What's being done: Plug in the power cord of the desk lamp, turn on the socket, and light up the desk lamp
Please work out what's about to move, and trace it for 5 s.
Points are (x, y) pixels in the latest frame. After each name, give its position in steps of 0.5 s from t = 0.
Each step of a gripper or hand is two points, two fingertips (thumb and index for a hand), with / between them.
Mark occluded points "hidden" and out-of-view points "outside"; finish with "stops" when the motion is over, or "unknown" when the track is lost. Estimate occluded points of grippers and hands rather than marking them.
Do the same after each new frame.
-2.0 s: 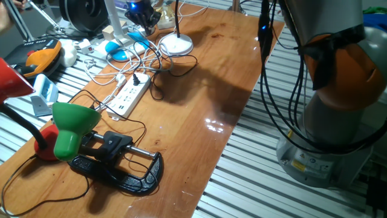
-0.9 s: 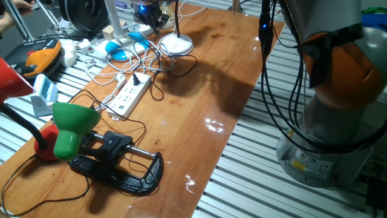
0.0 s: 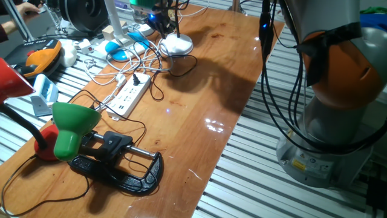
human hand: (38, 8)/(36, 14) (34, 7)/(32, 12) (25, 2)/(23, 7) (25, 3)/(23, 8) (28, 4)/(26, 9) (30, 6)/(28, 11) (32, 7)/(31, 12) stops
gripper: (164, 37)/(164, 37) (164, 39)/(164, 39) (164, 38)/(164, 38) (165, 39)/(165, 39) (167, 39)/(167, 39) (169, 41)/(169, 41) (171, 41)/(171, 41) stops

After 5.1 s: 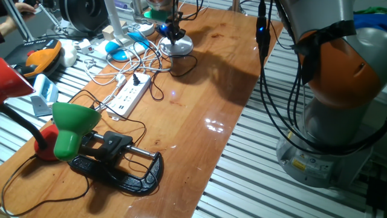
human hand: (35, 7)/(33, 12) (36, 7)/(34, 12) (36, 8)/(34, 13) (36, 8)/(34, 13) (34, 7)/(32, 12) (29, 5)/(27, 9) (24, 2)/(21, 6) (22, 1)/(19, 6) (21, 1)/(18, 5) (22, 1)/(20, 6) (28, 1)/(25, 5)
gripper: (172, 43)/(172, 43) (172, 43)/(172, 43) (173, 44)/(173, 44) (173, 44)/(173, 44) (172, 42)/(172, 42) (169, 42)/(169, 42) (164, 41)/(164, 41) stops

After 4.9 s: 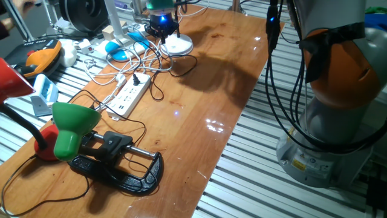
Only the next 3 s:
gripper: (162, 42)/(162, 42) (162, 42)/(162, 42) (159, 50)/(159, 50) (150, 50)/(150, 50) (146, 47)/(146, 47) stops

